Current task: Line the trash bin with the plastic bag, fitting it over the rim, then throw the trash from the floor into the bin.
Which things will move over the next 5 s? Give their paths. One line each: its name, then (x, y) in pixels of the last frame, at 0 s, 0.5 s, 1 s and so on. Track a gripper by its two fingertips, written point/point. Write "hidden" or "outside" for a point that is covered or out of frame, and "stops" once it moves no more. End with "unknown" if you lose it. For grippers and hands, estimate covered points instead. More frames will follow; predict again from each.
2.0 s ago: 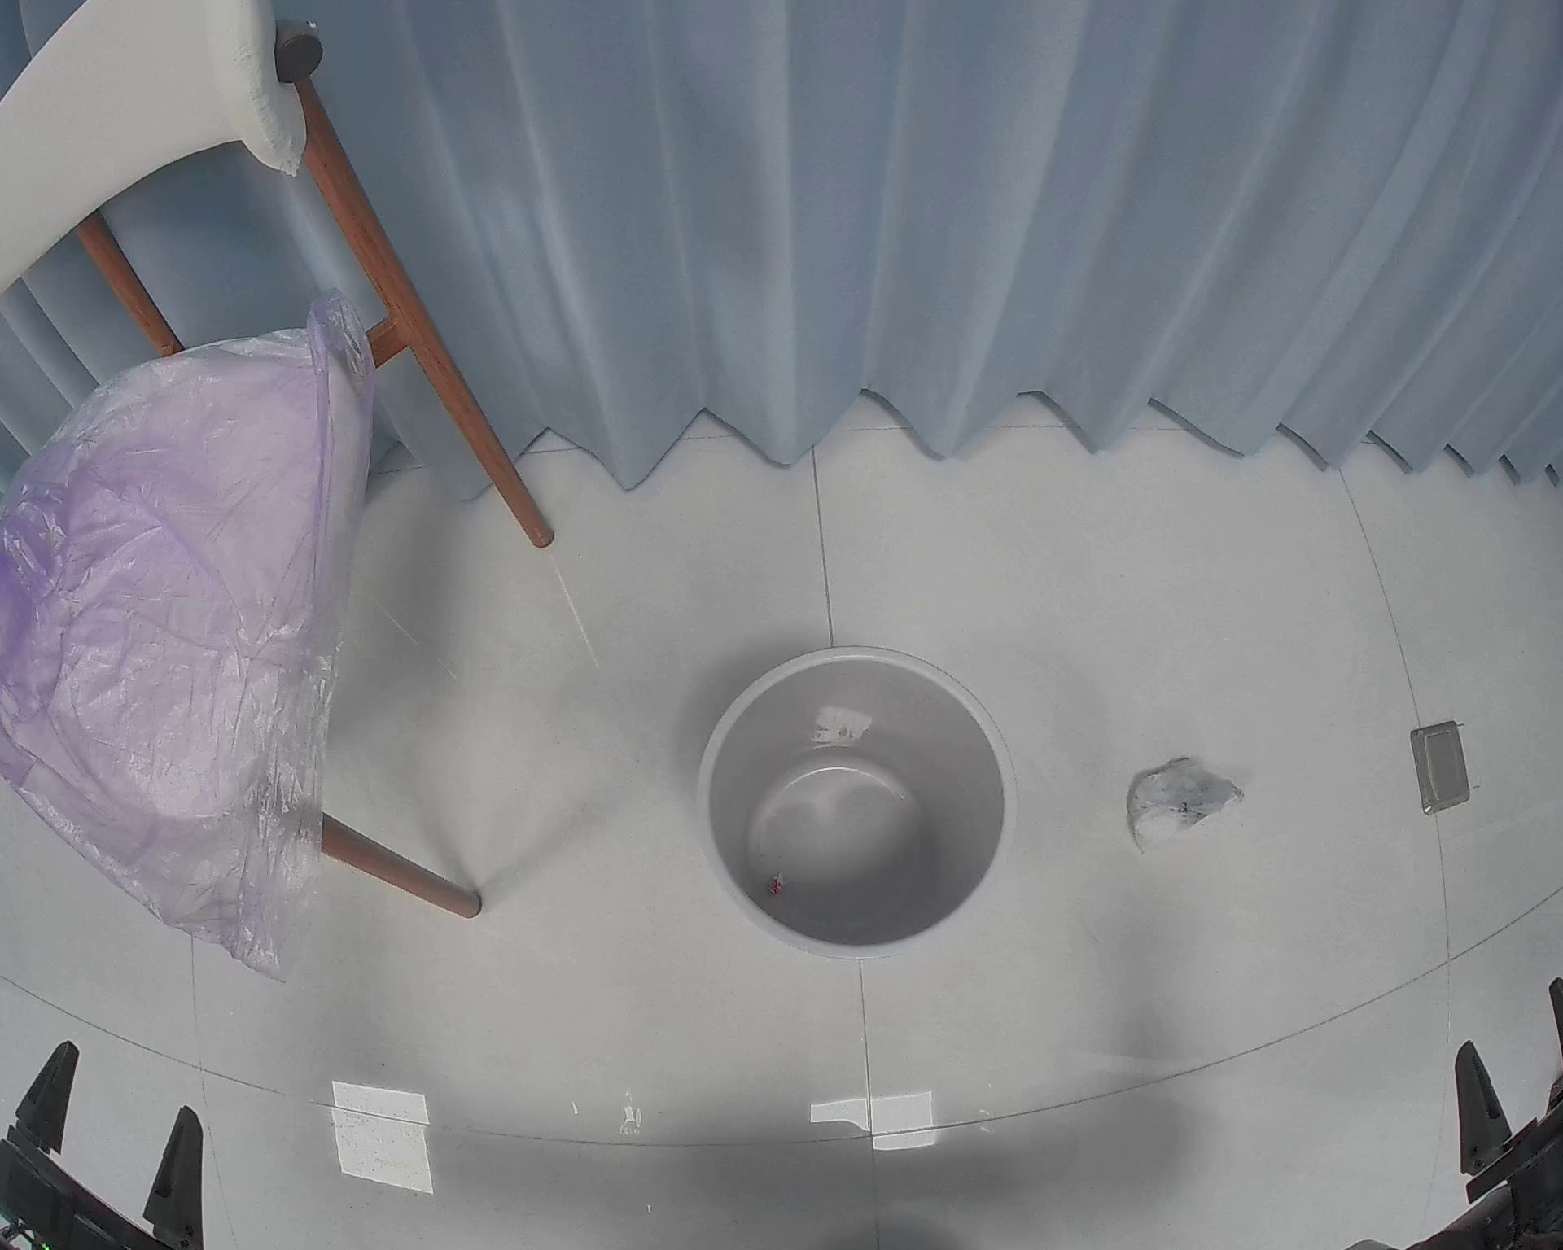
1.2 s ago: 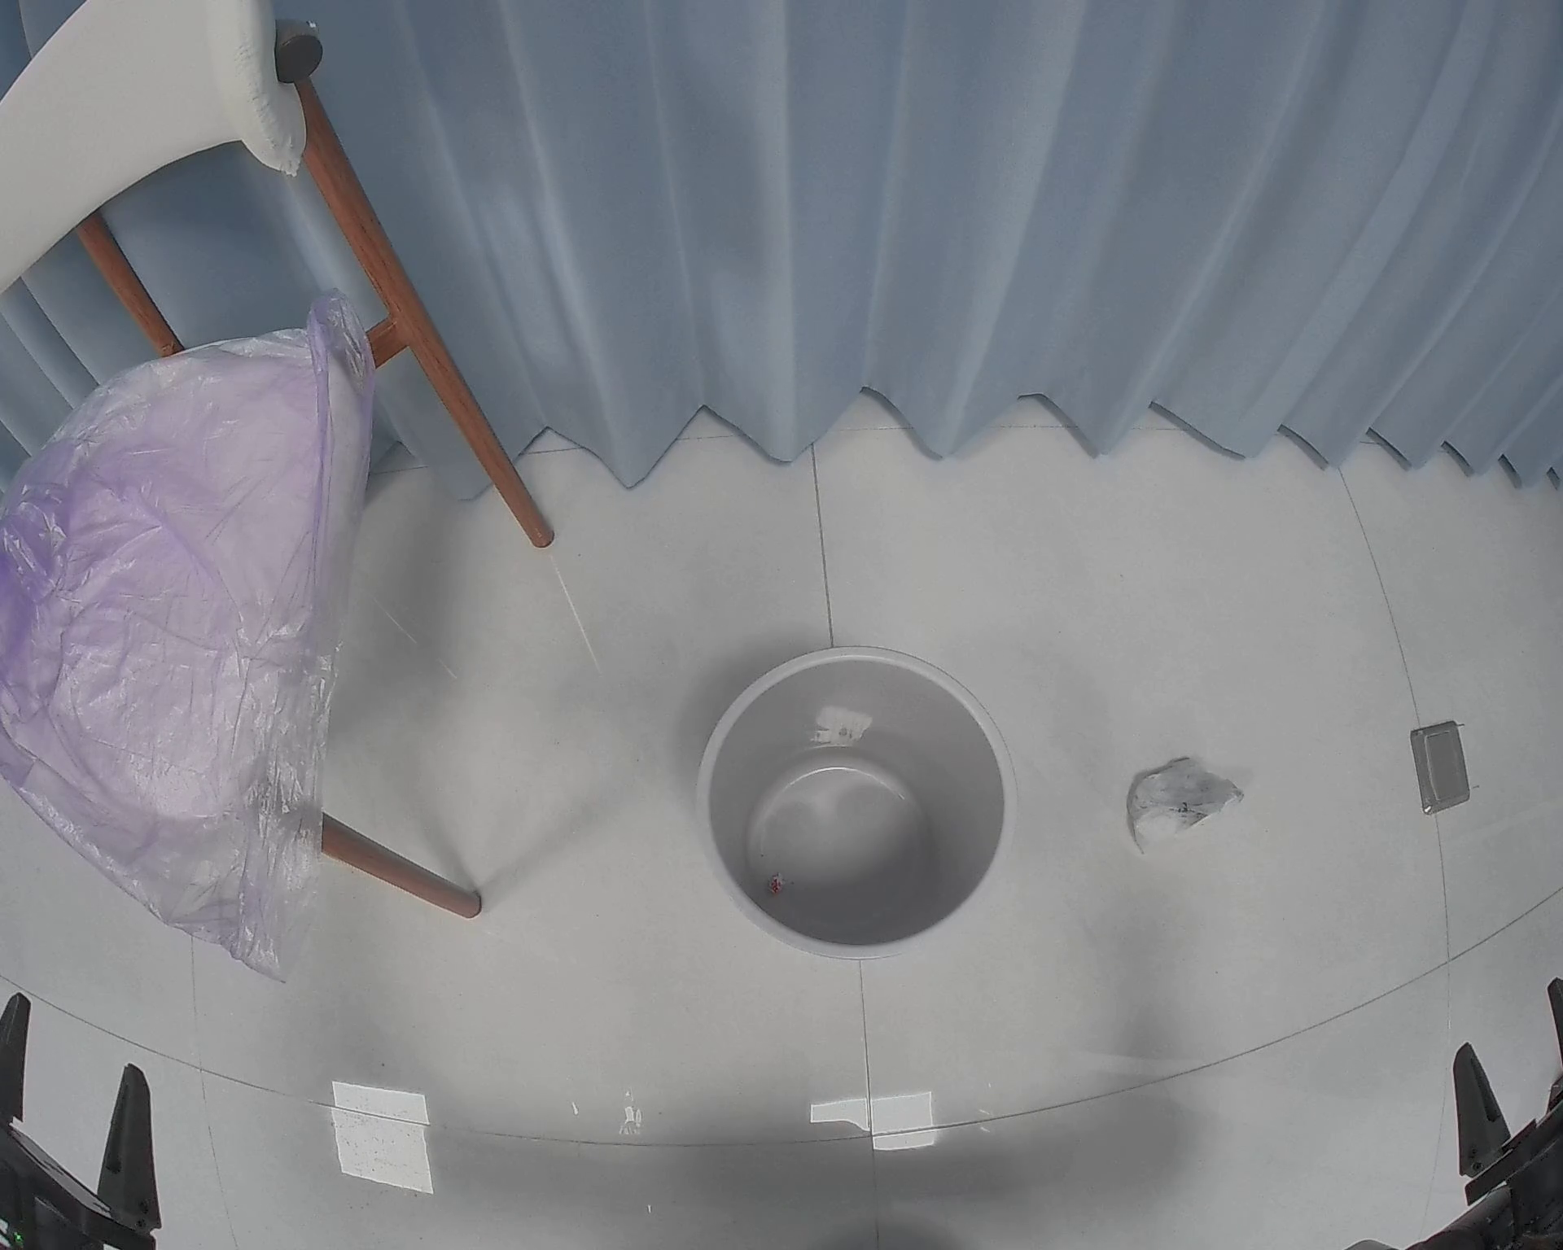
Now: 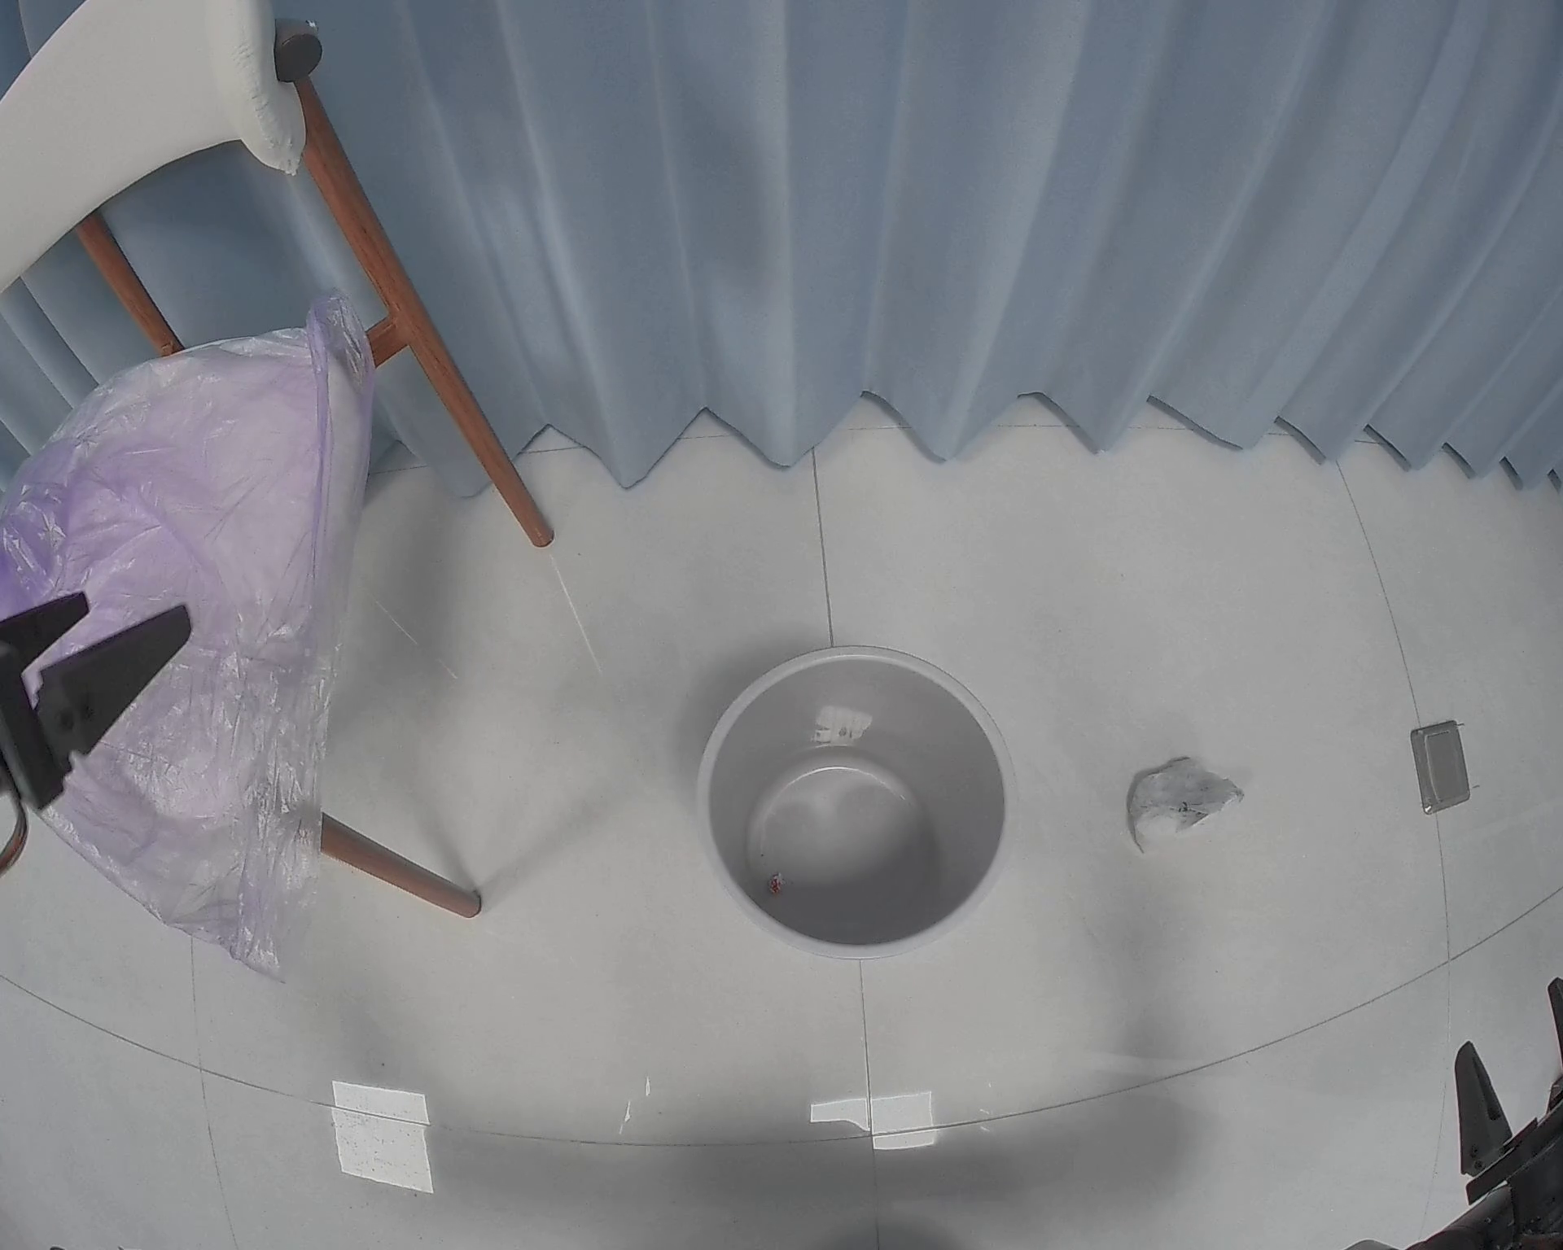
purple plastic bag: (186, 625) (186, 625) (186, 625) (184, 625) (179, 625) (165, 641) (216, 666) (386, 691) (501, 684) (655, 622) (752, 732)
robot's left gripper: (88, 600)/(184, 618) (201, 523)/(341, 535) (246, 536)/(378, 599) (262, 528)/(367, 577) (300, 522)/(306, 525) (266, 526)/(272, 527) (326, 497)/(332, 495) (540, 535)/(546, 533) (632, 476)/(640, 472) (784, 499)/(796, 497) (856, 641)/(868, 641)

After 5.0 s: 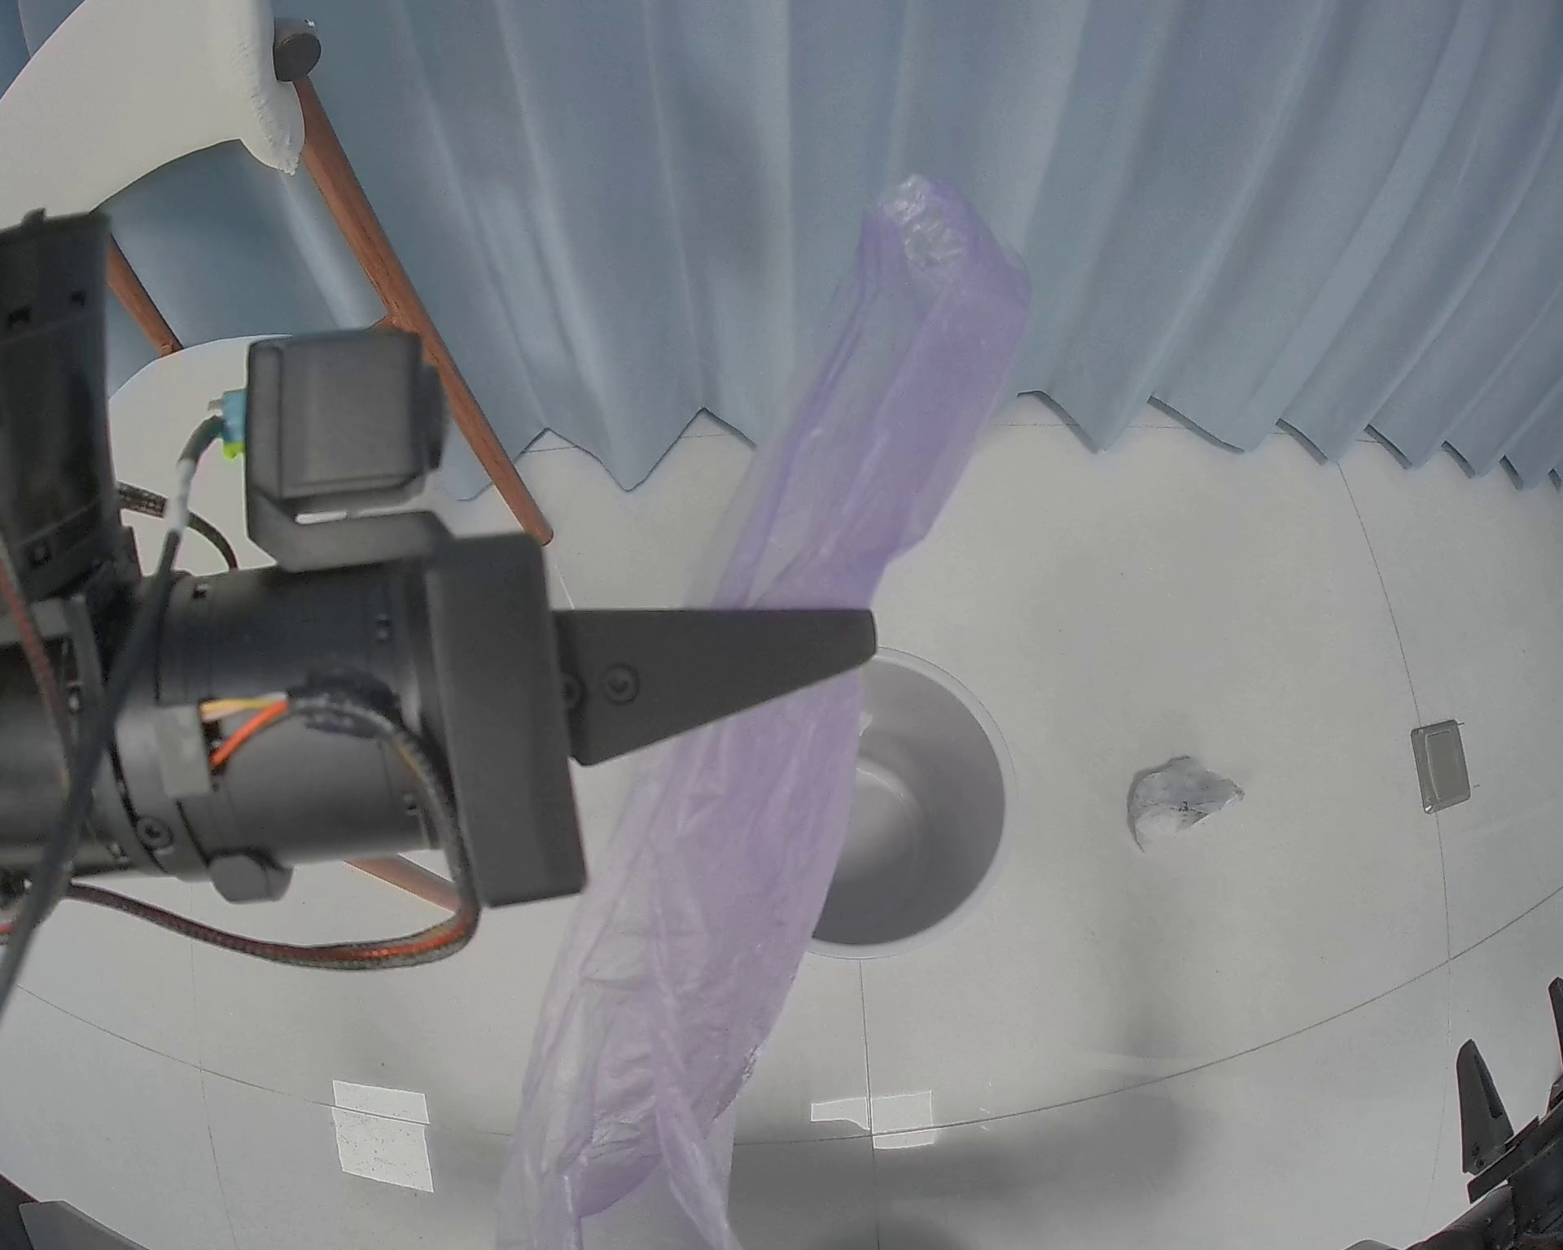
purple plastic bag: (752, 732) (769, 818) (738, 786) (716, 764) (741, 782) (756, 805) (765, 815) (766, 822) (741, 804) (741, 745) (760, 736)
robot's left gripper: (856, 641)/(868, 641) (794, 606)/(803, 607) (770, 486)/(777, 487) (782, 483)/(790, 484) (858, 553)/(867, 556) (904, 626)/(913, 630) (923, 674)/(932, 679) (893, 631)/(902, 635) (867, 533)/(876, 535) (891, 480)/(899, 481) (916, 458)/(924, 459)
robot's right gripper: (1469, 1048)/(1552, 992) (1469, 1048)/(1552, 992) (1467, 1050)/(1552, 992) (1524, 960)/outside (1406, 758)/(1469, 748) (1176, 632)/(1193, 634) (969, 561)/(973, 561) (890, 713)/(894, 712) (894, 728)/(898, 726) (996, 807)/(1000, 806) (882, 1038)/(887, 1033)

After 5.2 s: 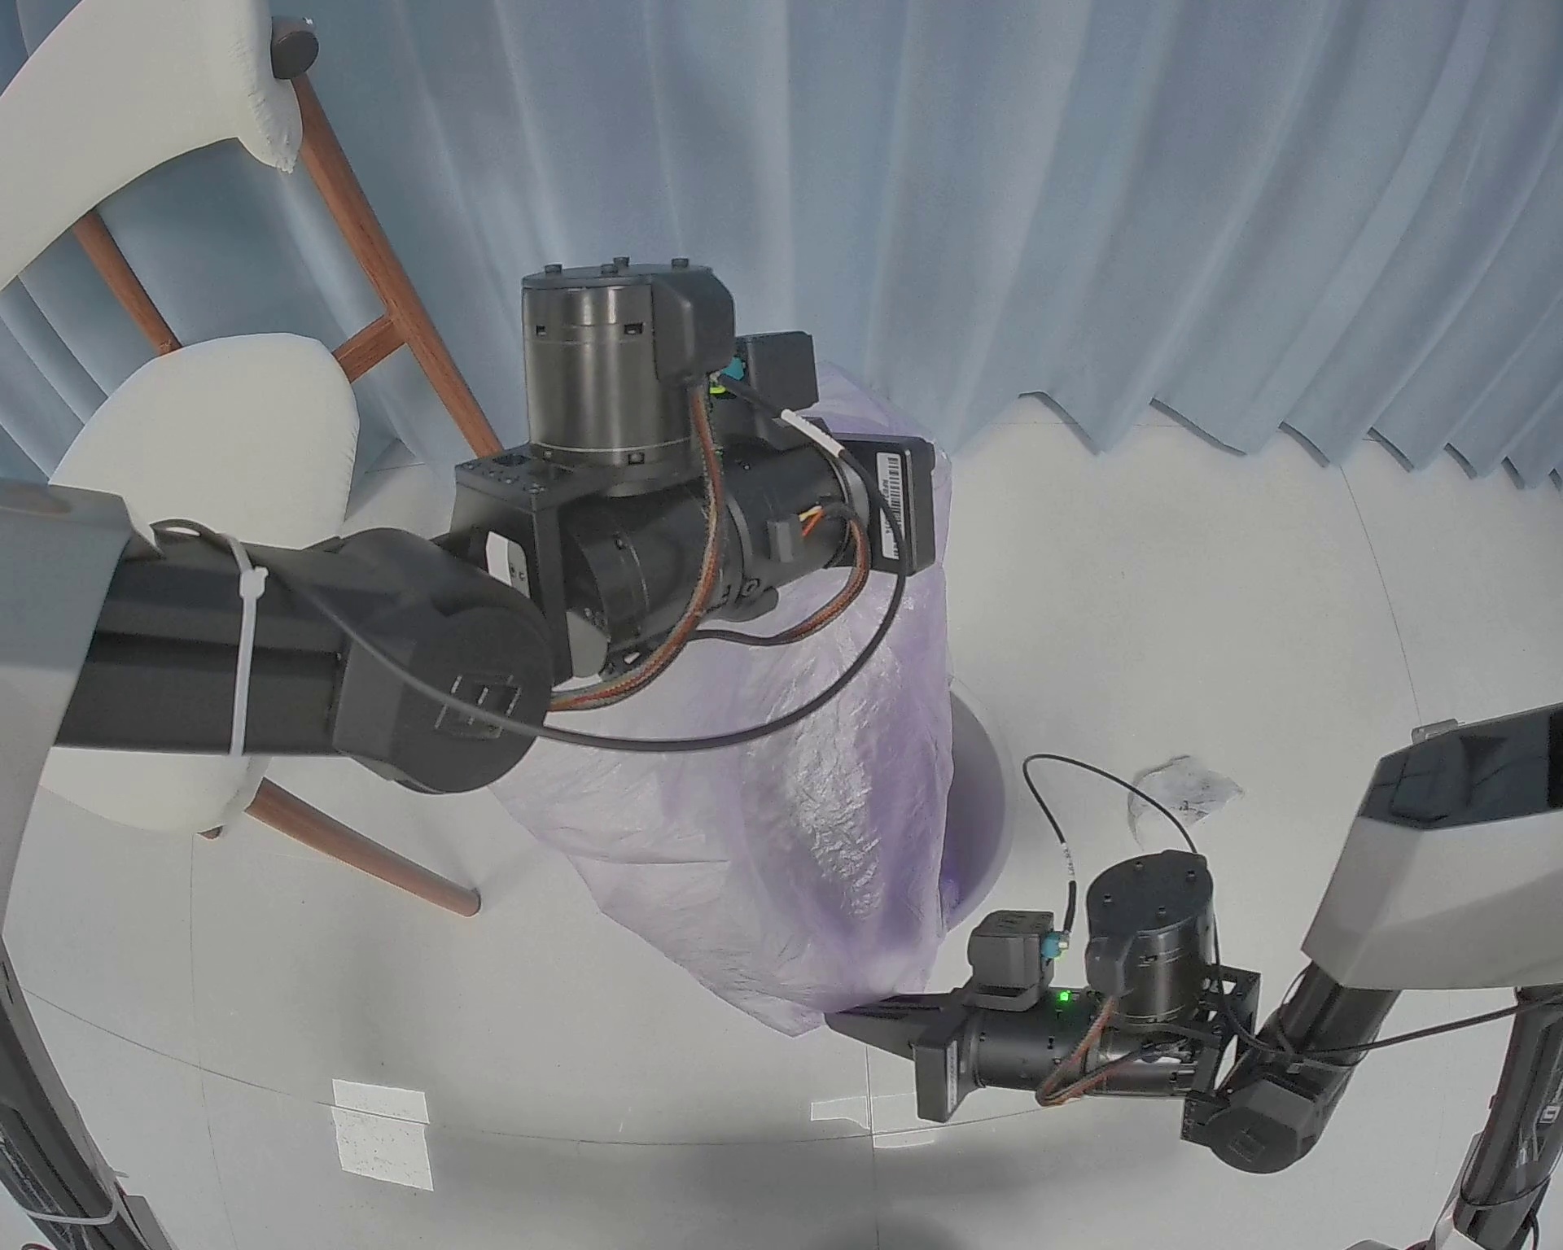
purple plastic bag: (767, 732) (765, 750) (763, 769) (779, 795) (832, 834) (869, 857) stops
robot's left gripper: (914, 460)/(923, 460) (909, 486)/(918, 487) (888, 592)/(896, 594) (863, 670)/(871, 674) (908, 919)/(912, 927) (907, 929)/(912, 936) (909, 930)/(914, 937) (902, 920)/(908, 927) (903, 917)/(909, 924) (859, 865)/(952, 950) (704, 876)/(829, 989)
robot's right gripper: (837, 1018)/(842, 1013) (870, 800)/(876, 798) (830, 905)/(836, 903) (965, 907)/(971, 906) (1153, 774)/(1157, 776) (1093, 809)/(1175, 834) (1069, 764)/(1156, 795) (1045, 807)/(1138, 830) (1047, 794)/(1074, 801) (1056, 756)/(1061, 758) (1058, 774)/(1064, 775)

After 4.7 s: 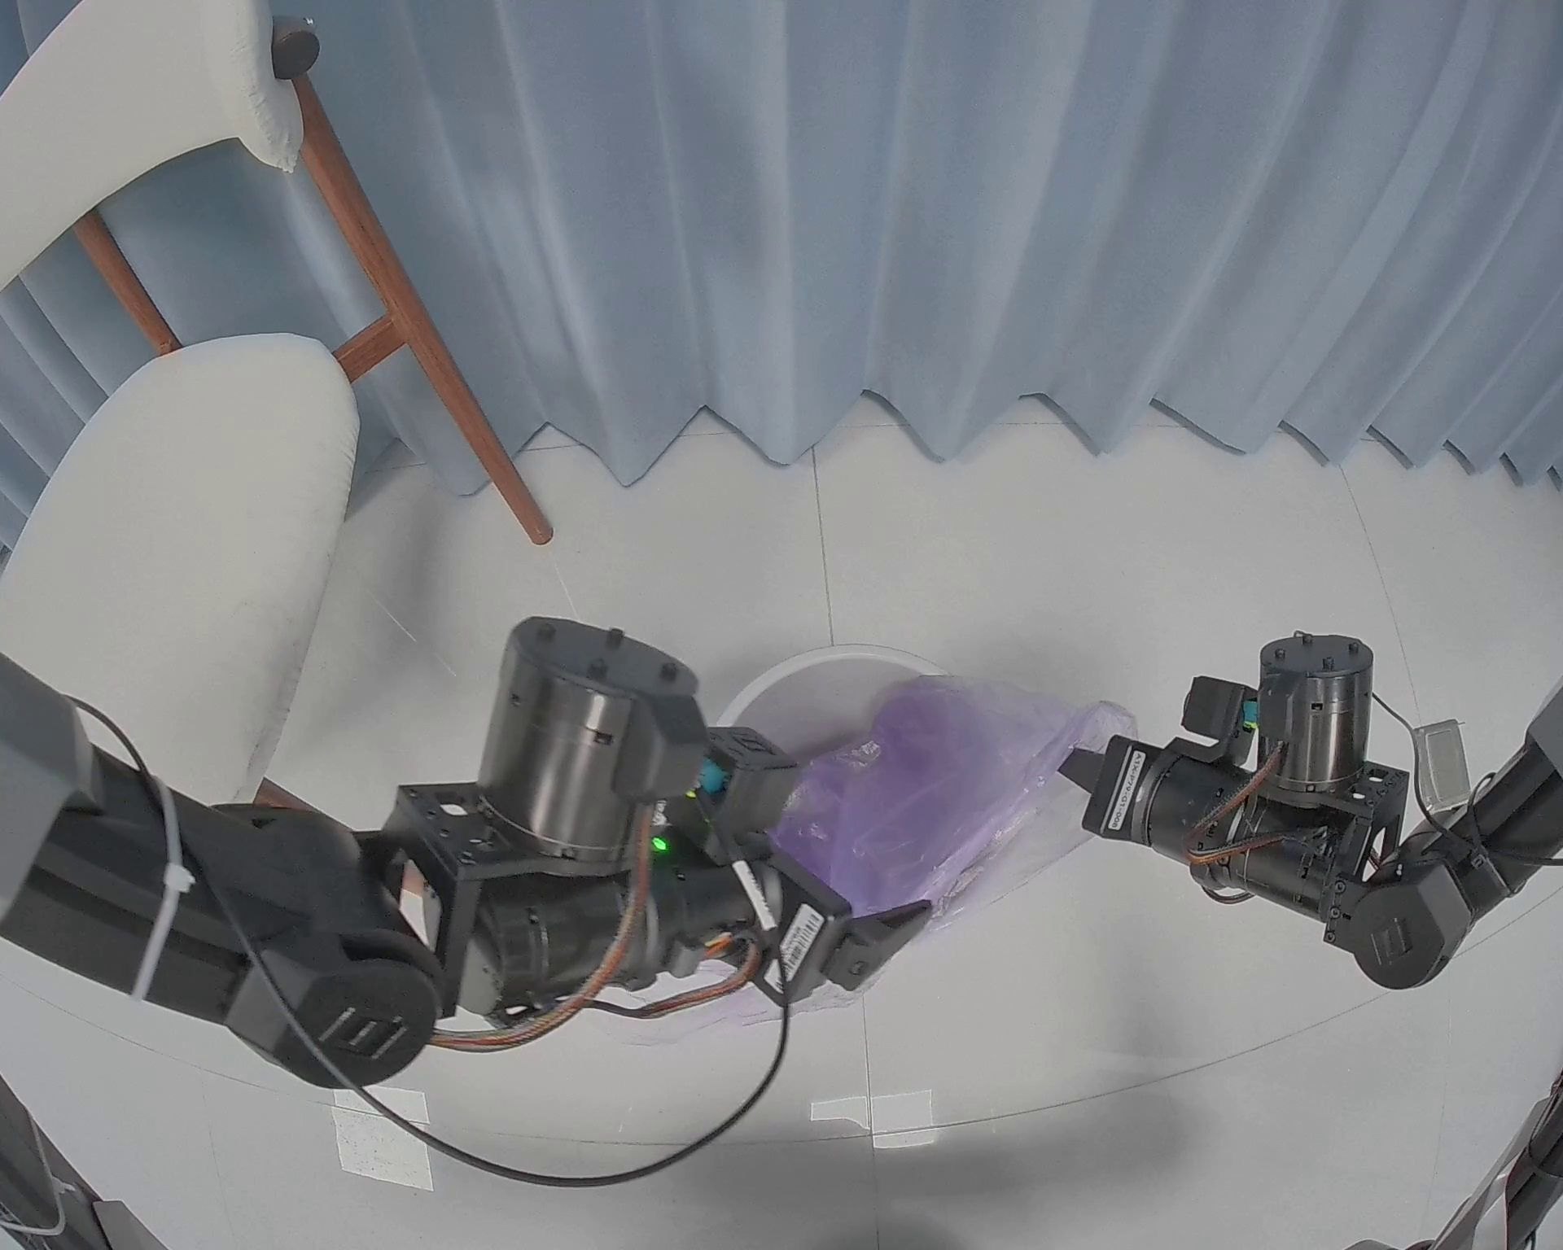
purple plastic bag: (874, 852) (874, 852) (874, 852) (857, 838) (843, 754) (838, 693) (833, 720) (838, 720) (837, 720) (843, 718) (882, 721)
robot's left gripper: (779, 808)/(916, 910) (662, 922)/(756, 1059) (692, 833)/(778, 948) (750, 821)/(755, 826) (788, 657)/(794, 656) (785, 610)/(791, 607) (755, 618)/(760, 615) (779, 617)/(785, 614) (788, 598)/(794, 595) (789, 593)/(795, 590) (765, 599)/(770, 596)
robot's right gripper: (1059, 763)/(1064, 764) (1056, 774)/(1061, 775) (1057, 767)/(1063, 768) (1064, 741)/(1069, 741) (1064, 620)/(1068, 621) (1072, 587)/(1076, 587) (1054, 617)/(1060, 617) (1073, 595)/(1123, 630) (1022, 763)/(1090, 811) (905, 653)/(975, 704) (978, 730)/(983, 733)

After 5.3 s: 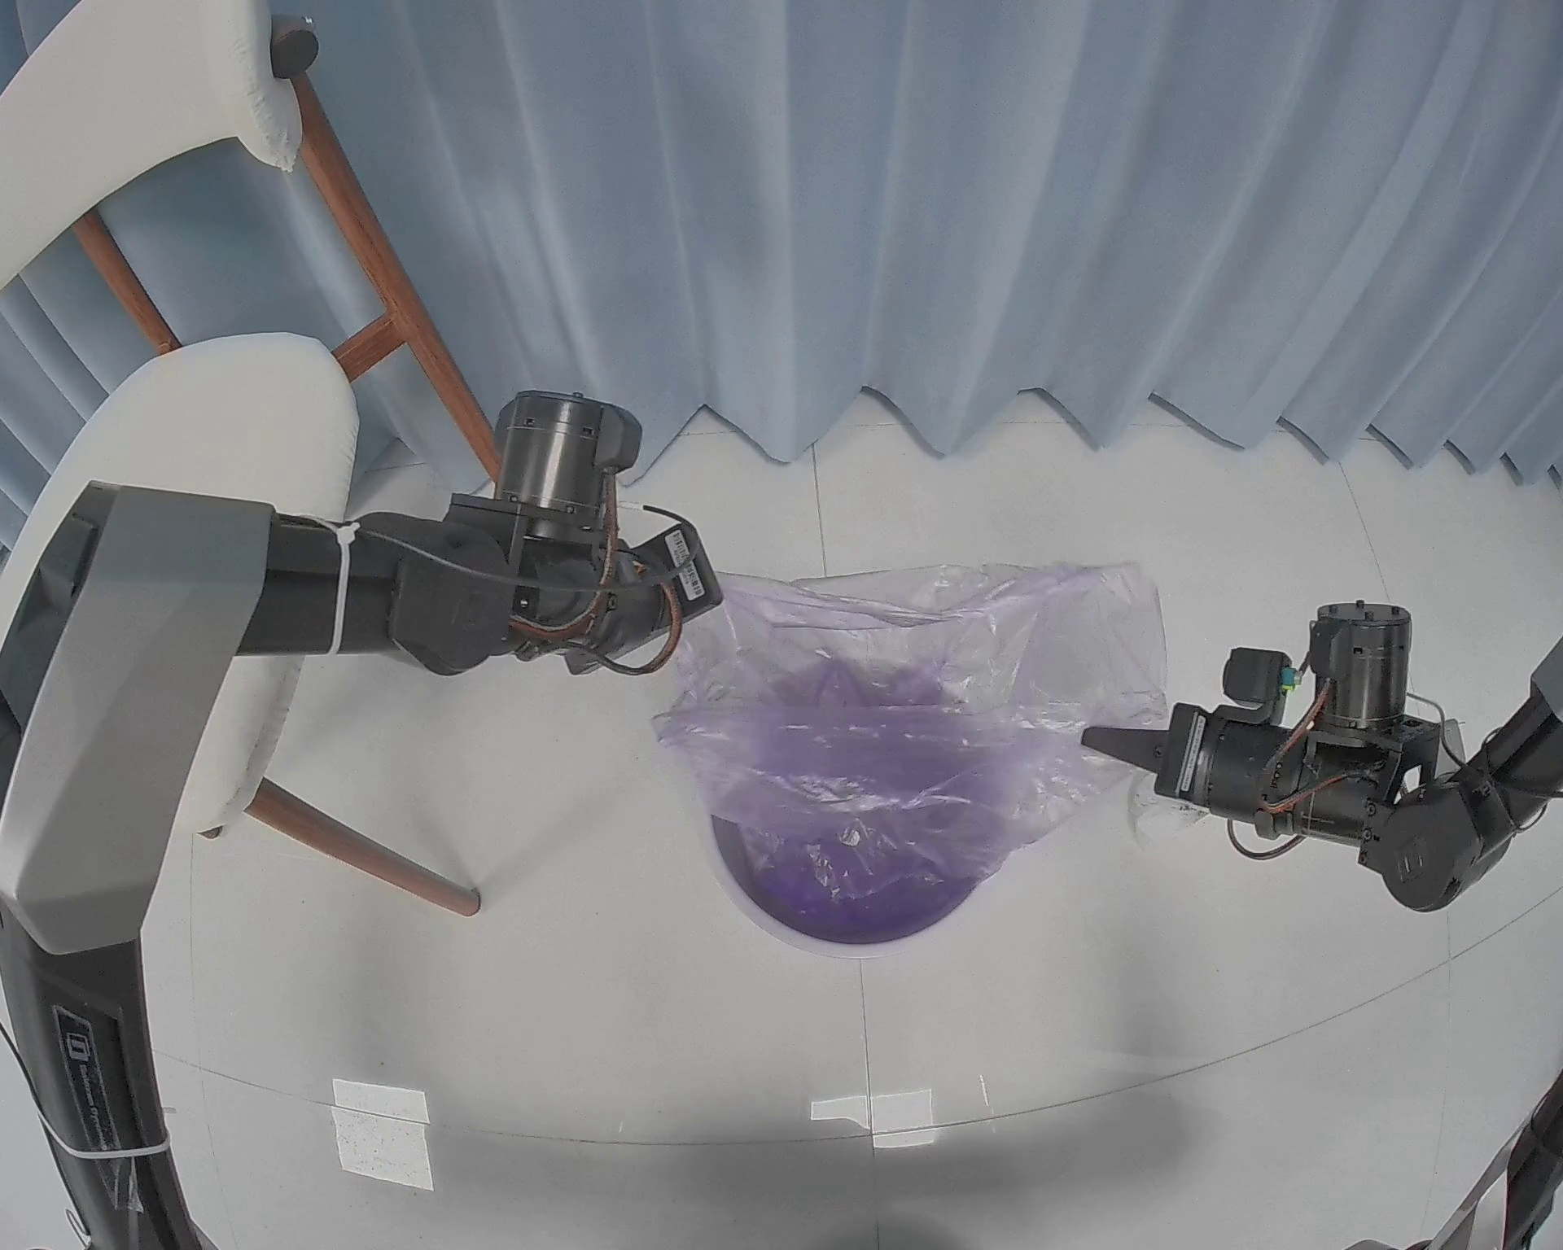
purple plastic bag: (906, 723) (887, 708) (874, 726) (863, 747) (868, 760) (865, 768) (865, 769) (867, 767) (872, 771) (879, 779) (840, 835)
robot's left gripper: (688, 611)/(694, 608) (617, 637)/(624, 634) (618, 647)/(623, 645) (608, 750)/(614, 749) (644, 759)/(650, 758) (616, 802)/(657, 811) (564, 713)/(659, 740) (719, 635)/(818, 713) (822, 748)/(884, 826) (847, 900)/(850, 905) (751, 1128)/(754, 1134)
robot's right gripper: (1090, 744)/(1094, 745) (1108, 673)/(1111, 674) (1079, 680)/(1083, 681) (1058, 760)/(1062, 761) (1063, 809)/(1066, 808) (1070, 838)/(1079, 833) (1097, 819)/(1149, 801) (1167, 781)/(1215, 771) (1181, 762)/(1231, 753) (1163, 771)/(1214, 758) (1162, 781)/(1213, 767)

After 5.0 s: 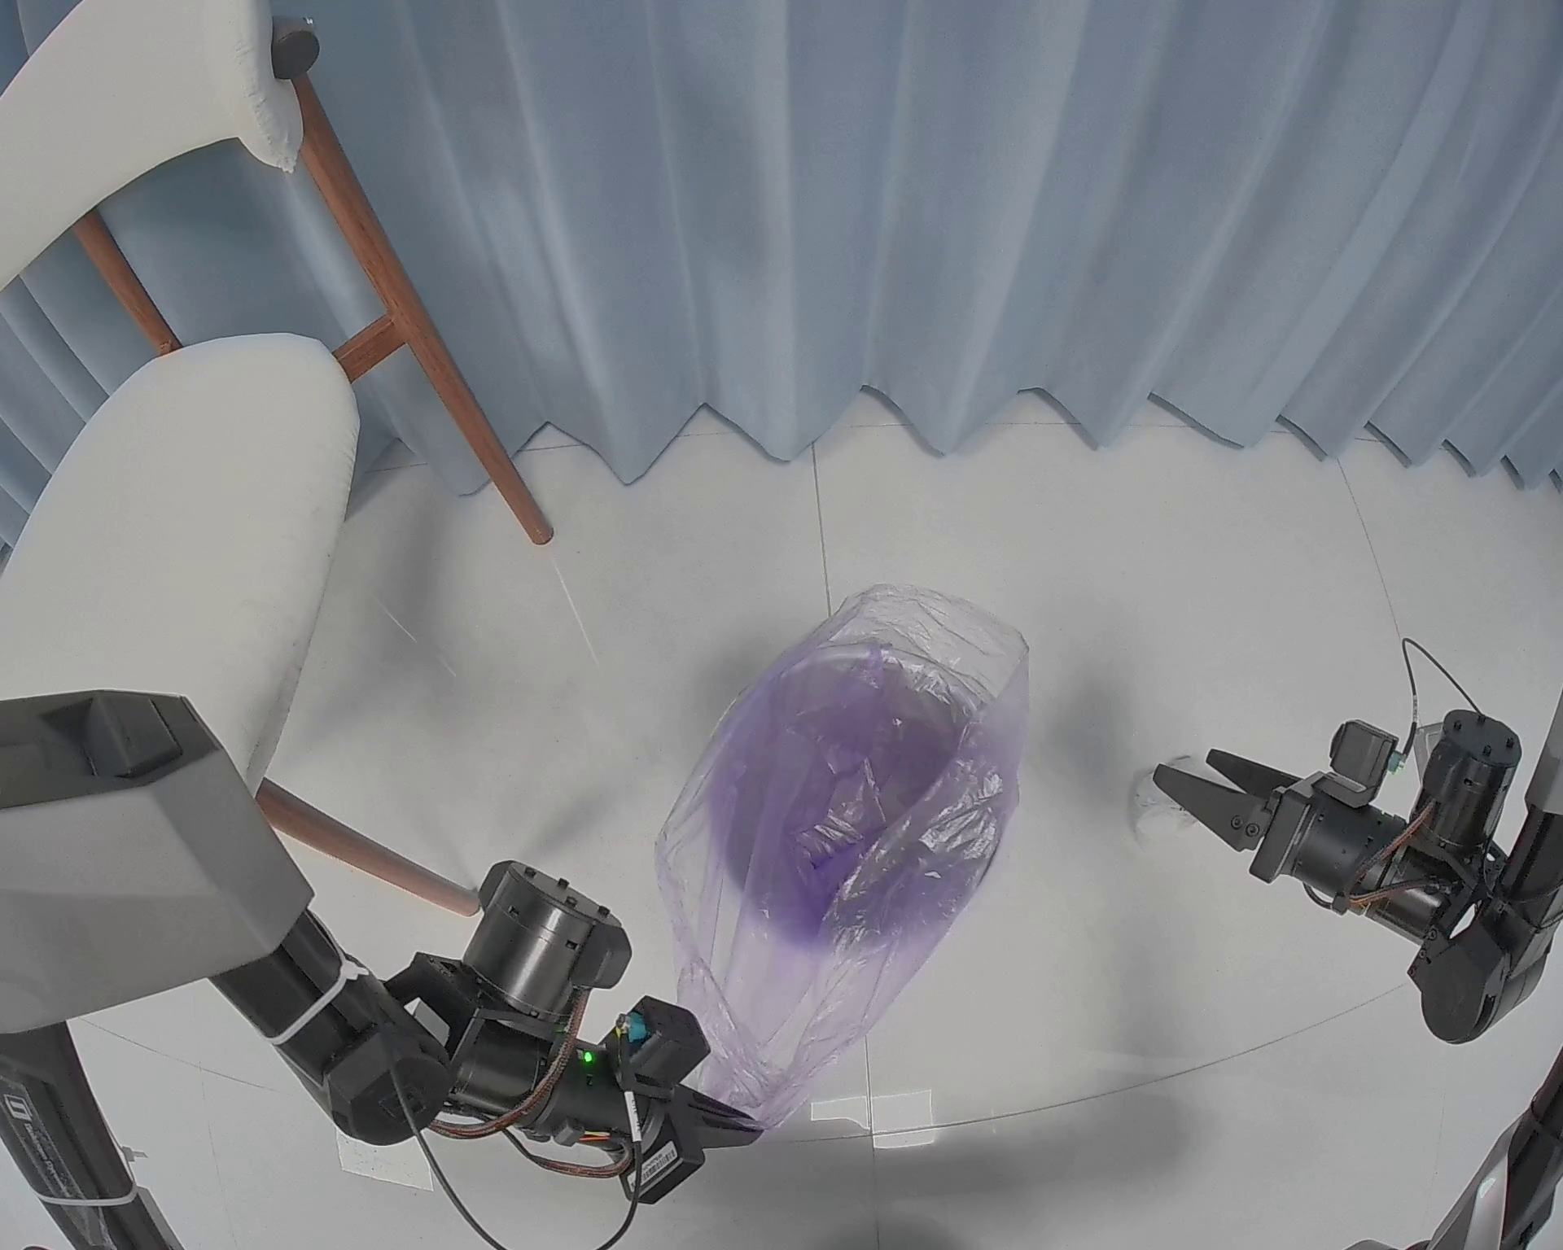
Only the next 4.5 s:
purple plastic bag: (840, 835) (835, 833) (835, 830) (835, 830) (835, 830) (844, 832) (863, 837) (866, 844) stops
robot's left gripper: (751, 1128)/(754, 1134) (720, 1089)/(753, 1150) (630, 1009)/(724, 1093) (615, 892)/(731, 927) (623, 843)/(723, 863) (665, 854)/(670, 855) (669, 905)/(675, 906) (647, 924)/(653, 926) (648, 867)/(655, 869) (589, 857)/(697, 893)
robot's right gripper: (1162, 781)/(1213, 767) (1148, 799)/(1200, 783) (1091, 825)/(1153, 820) (945, 853)/(1033, 847) (946, 838)/(964, 837) (1041, 859)/(1046, 859) (1088, 861)/(1092, 861) (1085, 903)/(1089, 903) (1073, 870)/(1103, 877) (1095, 822)/(1154, 837)

